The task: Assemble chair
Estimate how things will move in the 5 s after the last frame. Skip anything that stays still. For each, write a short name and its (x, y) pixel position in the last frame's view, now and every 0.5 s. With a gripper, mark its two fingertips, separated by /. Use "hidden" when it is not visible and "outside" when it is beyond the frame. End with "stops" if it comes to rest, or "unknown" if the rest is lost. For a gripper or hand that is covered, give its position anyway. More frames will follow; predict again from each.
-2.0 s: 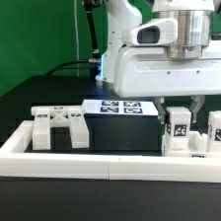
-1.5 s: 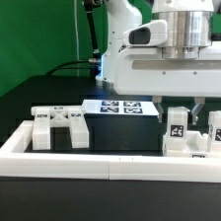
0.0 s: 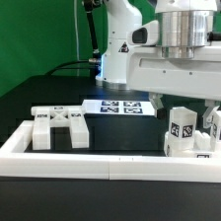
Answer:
gripper: (164, 119)/(200, 125) (161, 121)/(203, 123) (161, 122)/(200, 121) (171, 122)/(189, 122) (169, 123)/(188, 123) (175, 123)/(191, 126) (177, 122)/(191, 127) (164, 121)/(199, 128) (158, 123)/(200, 126) (159, 125)/(199, 124) (165, 125)/(192, 124)

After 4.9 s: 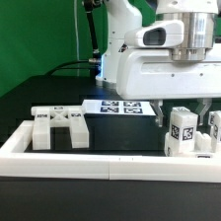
white chair leg: (183, 133) (180, 132) (178, 132) (181, 133) (182, 134) (183, 134) (183, 134) (183, 134) (183, 133) (177, 132) (173, 131)
white chair seat: (196, 147) (195, 148) (194, 148) (196, 148) (196, 148) (196, 148) (196, 148) (196, 148) (196, 148) (193, 148) (191, 148)
gripper: (161, 125)/(197, 124) (170, 125)/(188, 125) (169, 124)/(187, 126) (176, 124)/(190, 128) (177, 124)/(193, 129) (165, 122)/(203, 128) (162, 124)/(204, 126) (163, 125)/(203, 125) (173, 126)/(191, 125) (169, 125)/(188, 126) (162, 123)/(185, 126)

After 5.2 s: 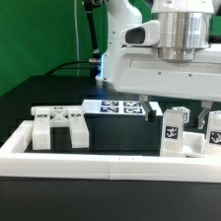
white chair leg: (173, 131) (173, 131) (173, 131) (173, 131) (173, 131) (173, 131) (173, 131) (173, 131) (172, 131) (169, 121) (164, 106)
white chair seat: (191, 148) (191, 148) (191, 148) (191, 148) (191, 148) (191, 148) (191, 148) (191, 148) (190, 148) (187, 139) (183, 124)
gripper: (155, 121)/(193, 126) (155, 109)/(196, 112) (157, 111)/(196, 113) (159, 131)/(197, 135) (158, 134)/(195, 139) (154, 133)/(192, 137) (154, 134)/(192, 138) (155, 141)/(191, 146) (166, 144)/(181, 145) (165, 142)/(179, 144) (159, 118)/(173, 119)

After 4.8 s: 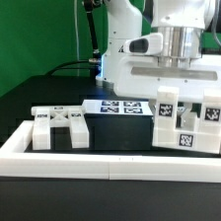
white chair leg: (166, 108) (161, 103) (161, 108) (152, 121) (139, 127) (137, 135) (138, 137) (135, 138) (133, 138) stops
white chair seat: (185, 127) (180, 119) (180, 117) (171, 120) (160, 116) (161, 116) (159, 118) (154, 117) (152, 117) stops
gripper: (162, 128)/(176, 130) (156, 116)/(170, 117) (157, 106)/(171, 107) (150, 105)/(163, 107) (143, 92)/(156, 94) (131, 93)/(154, 97) (121, 96)/(154, 103) (113, 98)/(146, 104) (110, 101)/(145, 106) (112, 105)/(148, 109) (96, 105)/(133, 104)

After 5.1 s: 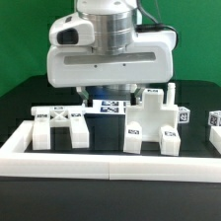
white chair leg: (133, 138) (133, 138) (133, 138) (133, 138) (133, 138) (134, 137) (139, 136) (141, 136) stops
white chair seat: (151, 116) (151, 116) (151, 116) (151, 116) (151, 116) (153, 116) (161, 116) (165, 116) stops
gripper: (91, 105)/(128, 104) (84, 106)/(121, 103) (62, 106)/(97, 101) (58, 111)/(93, 107) (57, 115)/(91, 112) (62, 120)/(96, 117) (76, 126)/(109, 123) (63, 123)/(97, 120) (61, 123)/(94, 120) (61, 132)/(94, 128) (65, 137)/(97, 133)

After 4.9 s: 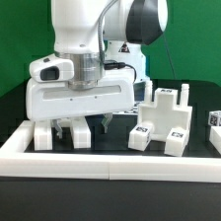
white chair backrest: (61, 126) (61, 126) (62, 126) (65, 123) (72, 100) (76, 95) (84, 85) (110, 68) (131, 64) (143, 64) (154, 69)
gripper: (64, 137)/(97, 133) (64, 137)/(96, 133) (72, 136)/(87, 134) (76, 131)/(91, 130) (84, 108)/(99, 107) (86, 104)/(102, 102) (91, 96)/(106, 96) (109, 79)/(124, 80) (140, 70)/(155, 70) (147, 72)/(163, 72) (166, 79)/(183, 79)

